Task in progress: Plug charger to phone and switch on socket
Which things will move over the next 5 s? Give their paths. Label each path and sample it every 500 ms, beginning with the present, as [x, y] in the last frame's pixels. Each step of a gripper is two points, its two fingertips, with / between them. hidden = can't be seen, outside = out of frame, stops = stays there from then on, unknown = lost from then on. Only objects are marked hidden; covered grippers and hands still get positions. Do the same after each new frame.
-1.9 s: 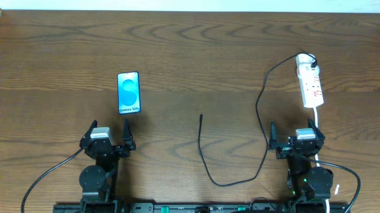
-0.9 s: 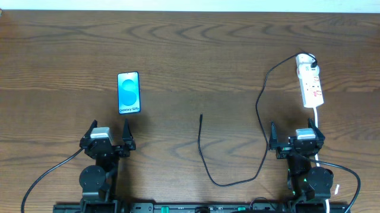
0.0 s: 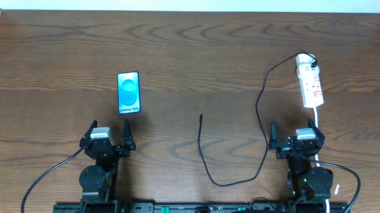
robot's left gripper: [97, 122]/[126, 120] [97, 122]/[126, 120] [97, 122]/[126, 120] [97, 122]/[126, 120] [97, 122]/[126, 120] [97, 122]/[126, 120] [97, 118]/[126, 116] [98, 106]/[126, 104] [97, 105]/[126, 104] [98, 103]/[126, 102] [101, 107]/[128, 106]

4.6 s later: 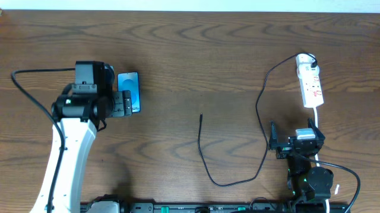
robot's left gripper: [98, 103]/[127, 102] [101, 107]/[128, 106] [101, 107]/[128, 105] [101, 104]/[128, 103] [99, 100]/[130, 98] [99, 96]/[130, 95] [113, 102]/[141, 101] [111, 83]/[139, 81] [113, 81]/[141, 78] [116, 84]/[143, 82] [112, 83]/[140, 81]

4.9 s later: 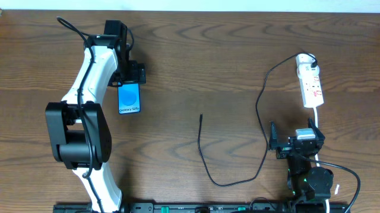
robot's left gripper: [113, 83]/[140, 81] [114, 91]/[140, 90] [114, 89]/[141, 87] [110, 89]/[136, 86] [110, 88]/[136, 86] [113, 88]/[139, 87] [116, 92]/[141, 91] stops

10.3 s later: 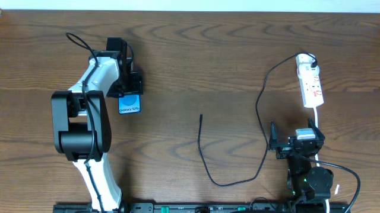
blue-screen smartphone: [129, 93] [129, 93] [128, 92] [135, 90] [154, 84] [172, 79] [175, 77] stops
robot's left gripper: [120, 94]/[139, 93] [120, 94]/[139, 93] [120, 96]/[139, 94] [119, 88]/[138, 87] [147, 87]/[163, 81] [170, 84]/[176, 69] [173, 85]/[177, 64] stops

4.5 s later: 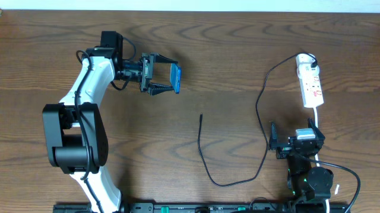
blue-screen smartphone: [176, 78] [176, 78] [176, 78] [176, 78] [176, 78] [175, 77] [174, 72] [174, 64] [177, 47] [183, 42] [188, 38]
robot's left gripper: [174, 86]/[177, 64] [174, 86]/[177, 64] [174, 86]/[177, 64] [174, 86]/[177, 64] [174, 86]/[177, 64] [174, 85]/[177, 64] [171, 83]/[177, 68] [171, 70]/[177, 56] [173, 51]/[176, 36] [181, 47]/[185, 30] [185, 45]/[189, 26]
robot's right gripper: [273, 123]/[307, 119] [273, 123]/[307, 119] [273, 123]/[307, 119] [273, 123]/[307, 119] [273, 123]/[307, 119] [273, 123]/[307, 119] [273, 123]/[307, 119] [273, 123]/[307, 119] [269, 121]/[301, 117] [250, 121]/[276, 105] [235, 92]/[252, 78]

